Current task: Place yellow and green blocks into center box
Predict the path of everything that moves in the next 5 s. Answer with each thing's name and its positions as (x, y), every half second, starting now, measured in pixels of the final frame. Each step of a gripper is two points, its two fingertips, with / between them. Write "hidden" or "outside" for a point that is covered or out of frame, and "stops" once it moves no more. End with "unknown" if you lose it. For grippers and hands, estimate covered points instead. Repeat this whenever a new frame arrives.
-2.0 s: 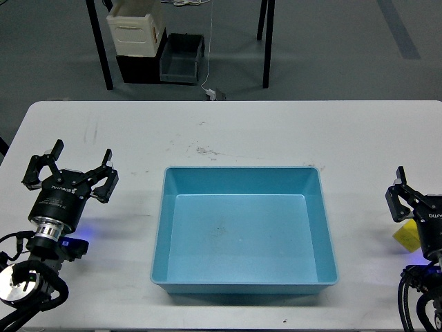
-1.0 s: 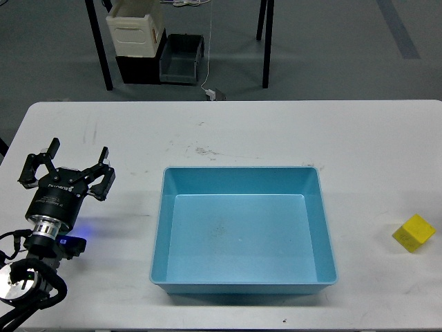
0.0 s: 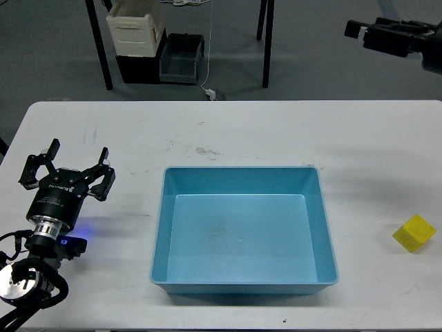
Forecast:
yellow block: (414, 233) (414, 233) (414, 233) (414, 233) (414, 233) (413, 234) (398, 183) (311, 105) (255, 174) (251, 213) (256, 226)
left gripper: (56, 140)/(106, 149) (56, 141)/(105, 149) (54, 142)/(103, 150) (53, 144)/(102, 151) (51, 146)/(100, 153) (51, 147)/(100, 155) (50, 147)/(99, 154) (47, 144)/(96, 151) (45, 143)/(94, 149) (38, 138)/(88, 143) (27, 132)/(79, 137)
right gripper: (347, 28)/(377, 22) (388, 140)/(418, 121) (411, 216)/(438, 188) (406, 241)/(431, 214) (403, 247)/(427, 220) (401, 242)/(421, 222) (387, 190)/(408, 173) (302, 120)/(323, 91) (253, 189)/(262, 164) (250, 226)/(256, 204) (253, 238)/(259, 212)

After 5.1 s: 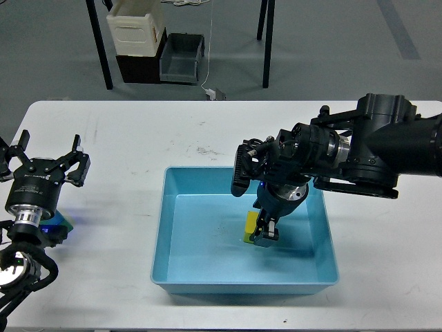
green block: (53, 224) (53, 224) (53, 224) (53, 224) (53, 224) (53, 224) (53, 224) (53, 224) (53, 224) (52, 223) (66, 199)
left gripper: (26, 131)/(77, 136) (0, 97)/(42, 101) (7, 60)/(25, 71) (58, 61)/(51, 84) (91, 93)/(82, 97) (86, 144)/(73, 133) (82, 195)/(64, 170) (62, 226)/(43, 194) (58, 232)/(39, 203) (59, 229)/(42, 206) (75, 204)/(60, 184)
right gripper: (254, 239)/(260, 212) (207, 210)/(221, 180) (151, 140)/(175, 107) (188, 89)/(211, 76) (311, 6)/(306, 32) (352, 53)/(362, 59) (394, 101)/(419, 86) (411, 123)/(441, 95) (411, 124)/(441, 96) stops

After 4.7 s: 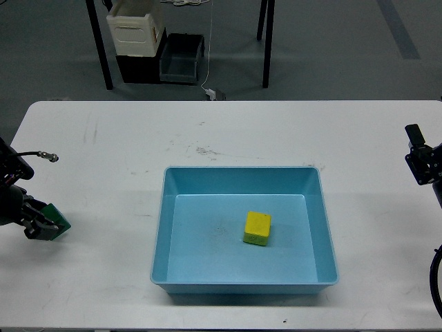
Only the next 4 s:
green block: (51, 222) (81, 177) (110, 133) (178, 138) (214, 198) (201, 224) (197, 226) stops
left gripper: (59, 228)/(46, 208) (90, 181)/(74, 162) (120, 134)/(103, 115) (189, 141)/(176, 118) (224, 206)/(221, 178) (210, 235)/(210, 204) (210, 186)/(206, 176) (208, 99)/(204, 129) (99, 75)/(137, 109)
right gripper: (411, 126)/(441, 98) (411, 126)/(441, 98) (411, 127)/(441, 98) (410, 128)/(441, 99) (408, 129)/(440, 100) (406, 130)/(438, 100) (405, 122)/(439, 96) (406, 108)/(441, 92) (396, 119)/(441, 110)

